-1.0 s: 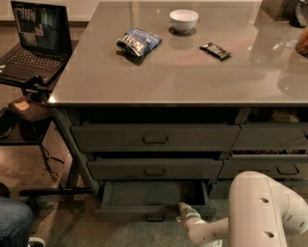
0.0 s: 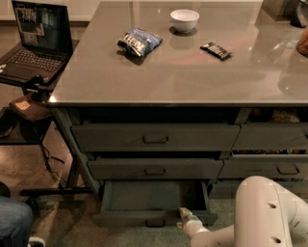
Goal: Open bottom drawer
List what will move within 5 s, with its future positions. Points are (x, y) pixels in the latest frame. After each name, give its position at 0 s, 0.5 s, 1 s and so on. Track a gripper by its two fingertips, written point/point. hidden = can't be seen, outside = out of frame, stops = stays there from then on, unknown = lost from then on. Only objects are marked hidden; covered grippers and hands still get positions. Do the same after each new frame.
dark gray drawer with black handle: (155, 196) (155, 197) (155, 198) (155, 199) (155, 202) (155, 204) (155, 205) (155, 206) (155, 208) (155, 210) (155, 211)
white robot gripper with yellowish fingers: (180, 209)/(178, 224) (181, 210)/(178, 226) (181, 212)/(179, 227) (181, 213)/(179, 229) (181, 216)/(179, 232) (182, 218)/(179, 234) (182, 219)/(179, 236) (182, 222)/(180, 237) (182, 223)/(180, 239) (183, 225)/(180, 241) (183, 227)/(180, 243)

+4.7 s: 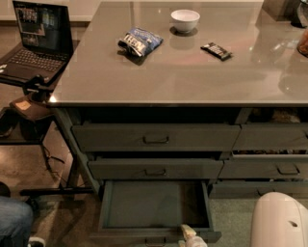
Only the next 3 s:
white robot gripper with yellowish fingers: (183, 226)/(180, 242) (183, 227)/(180, 243) (183, 228)/(180, 245) (183, 228)/(180, 244) (184, 226)/(181, 244) (186, 222)/(183, 243) (188, 216)/(187, 239)

